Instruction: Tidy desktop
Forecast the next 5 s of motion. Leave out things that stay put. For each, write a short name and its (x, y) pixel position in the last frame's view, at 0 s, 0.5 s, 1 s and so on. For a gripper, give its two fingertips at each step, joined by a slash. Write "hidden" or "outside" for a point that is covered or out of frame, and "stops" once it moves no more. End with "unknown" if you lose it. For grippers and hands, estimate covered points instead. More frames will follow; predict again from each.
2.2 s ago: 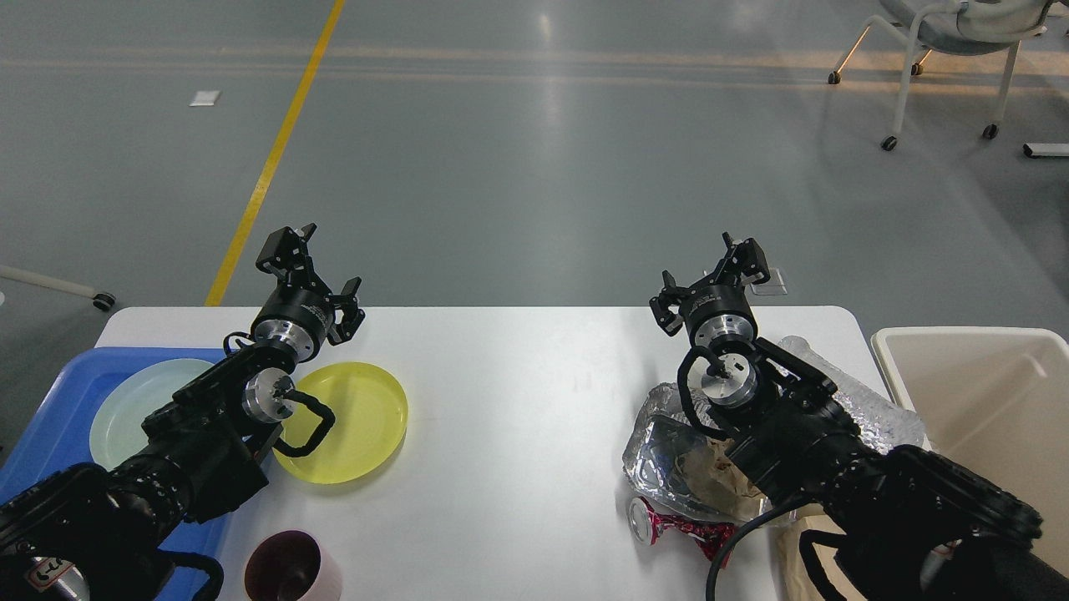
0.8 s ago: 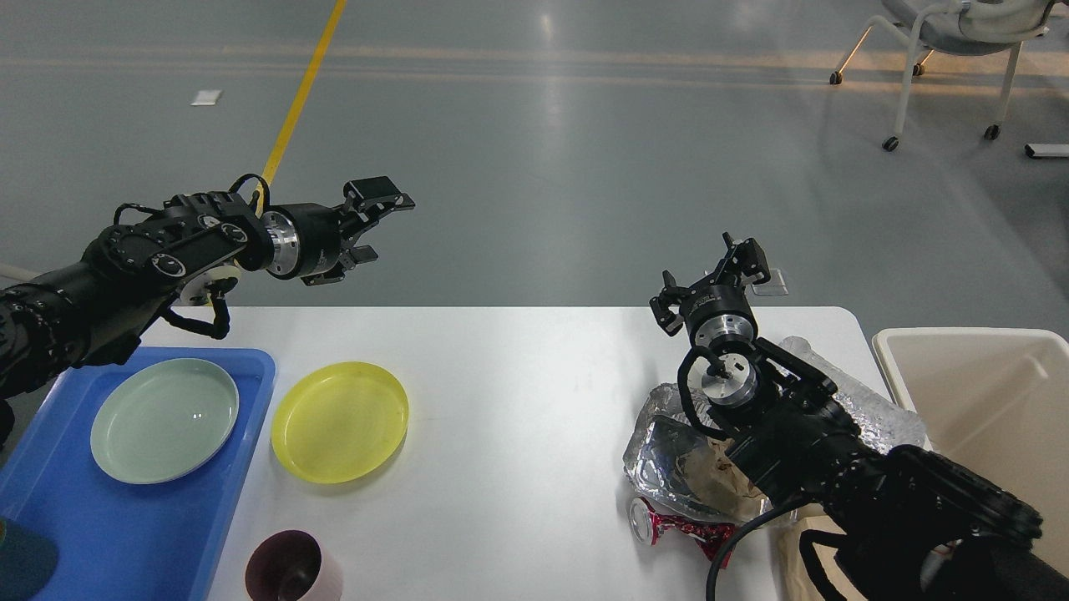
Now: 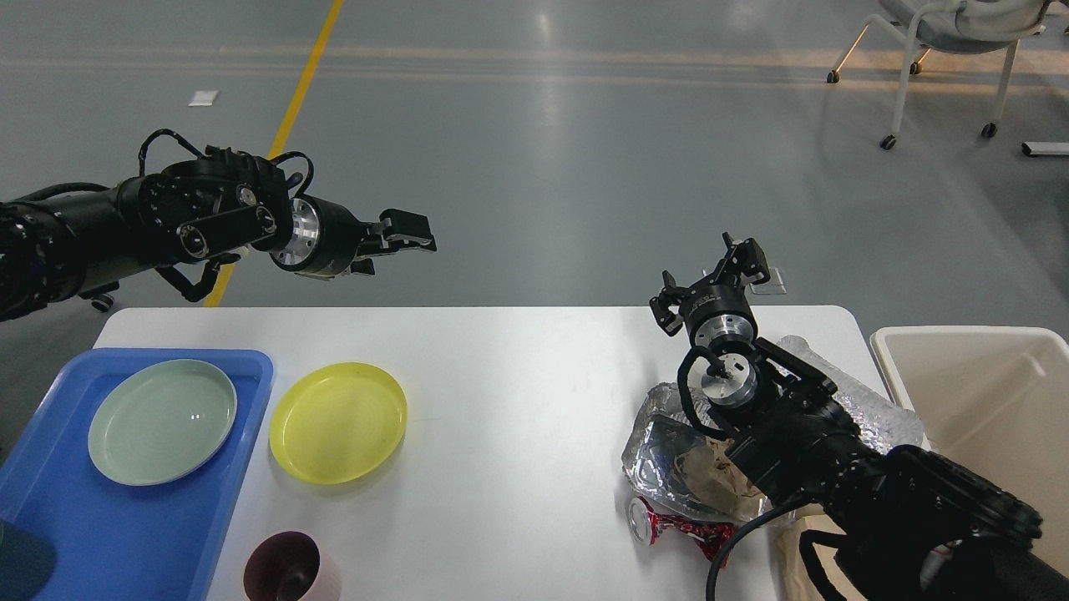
robot's left gripper: (432, 243)/(375, 265) (423, 274)/(355, 277) (399, 290)/(325, 285) (401, 299)/(318, 291) (377, 346)/(288, 333) (331, 419)/(237, 402) (300, 474)/(213, 457) (280, 547)/(200, 523) (265, 568)/(198, 530) (272, 570)/(219, 541) (278, 568)/(251, 553)

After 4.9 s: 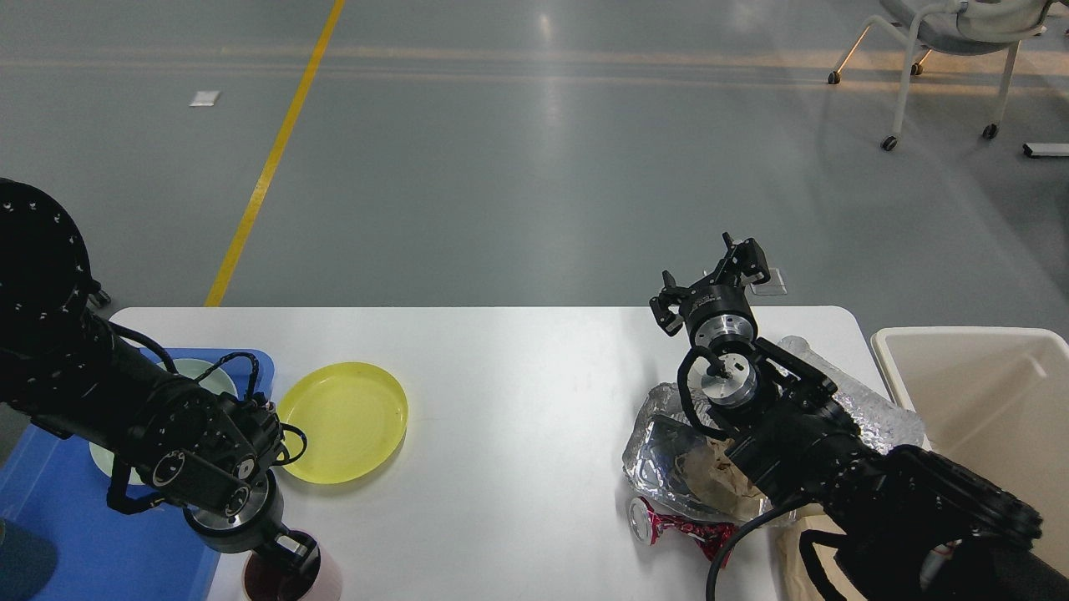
pink mug: (292, 574) (291, 558) (289, 535) (280, 490) (245, 352) (226, 213) (164, 384) (122, 500) (121, 532) (123, 551) (125, 556)
robot's left gripper: (281, 566)/(249, 548) (260, 572)/(260, 572) (267, 556)/(267, 556) (256, 472)/(256, 472) (212, 344)/(212, 344) (187, 194)/(187, 194) (128, 367)/(128, 367) (71, 508)/(71, 508) (93, 535)/(90, 535) (108, 549)/(69, 550) (106, 511)/(35, 515)

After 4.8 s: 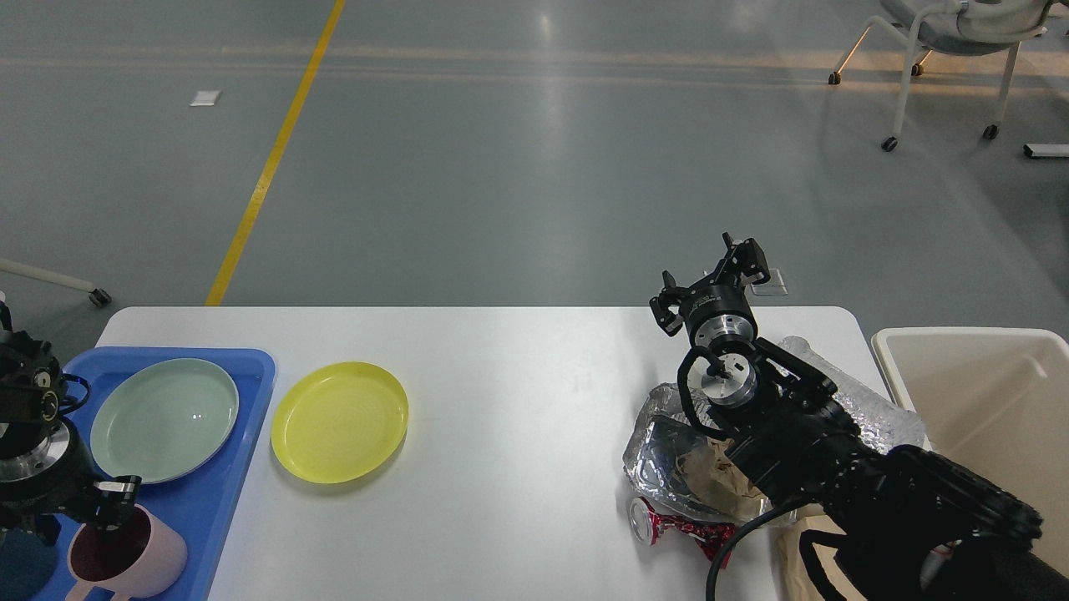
robot's left gripper: (111, 534)/(44, 536) (134, 454)/(58, 462) (183, 302)/(104, 308) (179, 213)/(94, 218) (206, 326)/(129, 329) (255, 445)/(192, 449) (298, 452)/(245, 474) (323, 466)/(283, 487) (312, 461)/(286, 475) (303, 476)/(288, 484) (295, 488)/(295, 488)

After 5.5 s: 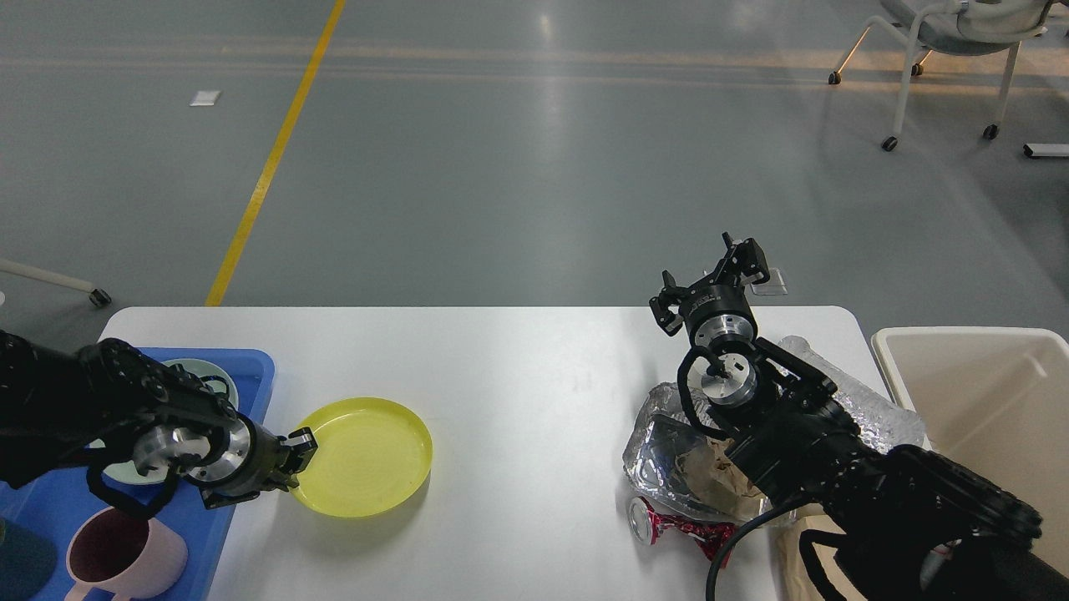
yellow plate: (359, 457) (304, 422) (235, 267) (202, 228) (172, 295) (144, 352) (142, 379) (144, 390) (153, 409) (162, 420) (167, 419)
robot's left gripper: (291, 483)/(291, 483) (229, 426)/(229, 426) (130, 228)/(130, 228) (90, 117)/(90, 117) (71, 361)/(71, 361) (49, 384)/(49, 384) (57, 392)/(57, 392) (45, 408)/(45, 408) (84, 423)/(74, 426) (98, 407)/(38, 430) (106, 377)/(36, 405)

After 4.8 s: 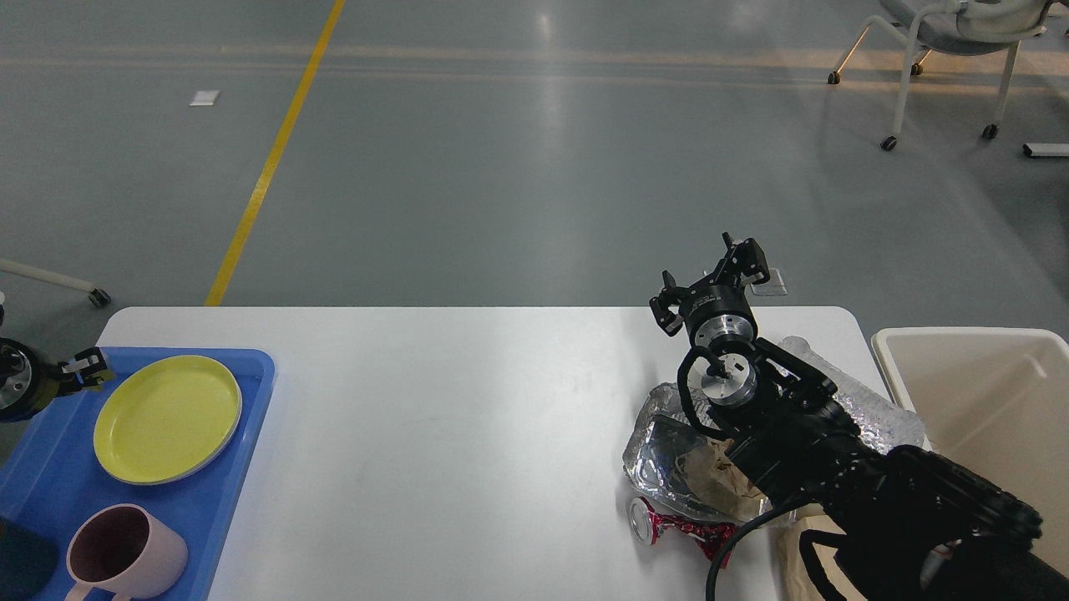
robot's left gripper: (92, 384)/(23, 411) (127, 344)/(53, 368) (146, 185)/(72, 205) (192, 244)/(116, 243) (214, 312)/(142, 298) (225, 343)/(152, 329) (314, 200)/(248, 203) (273, 44)/(216, 86) (290, 96)/(261, 159) (168, 48)/(220, 116) (100, 45)/(180, 100)

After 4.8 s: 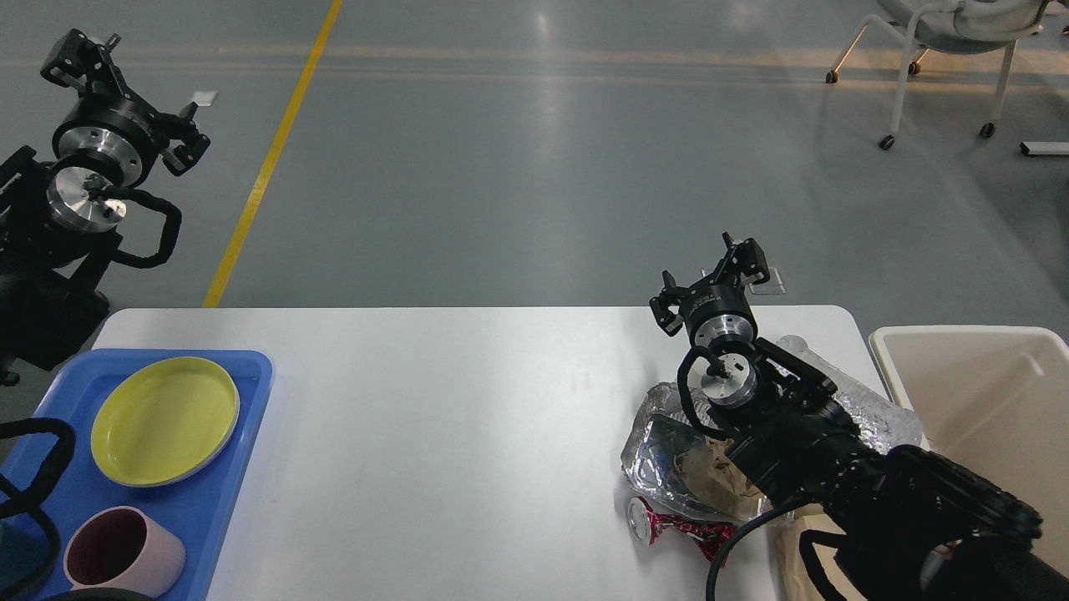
robot's left gripper: (127, 45)/(195, 108) (114, 62)/(193, 113) (209, 119)/(276, 163) (271, 139)/(333, 182) (299, 158)/(361, 197) (273, 166)/(340, 200) (258, 216)/(327, 240) (246, 225)/(318, 246) (264, 221)/(334, 245) (254, 219)/(325, 242) (247, 211)/(317, 235)

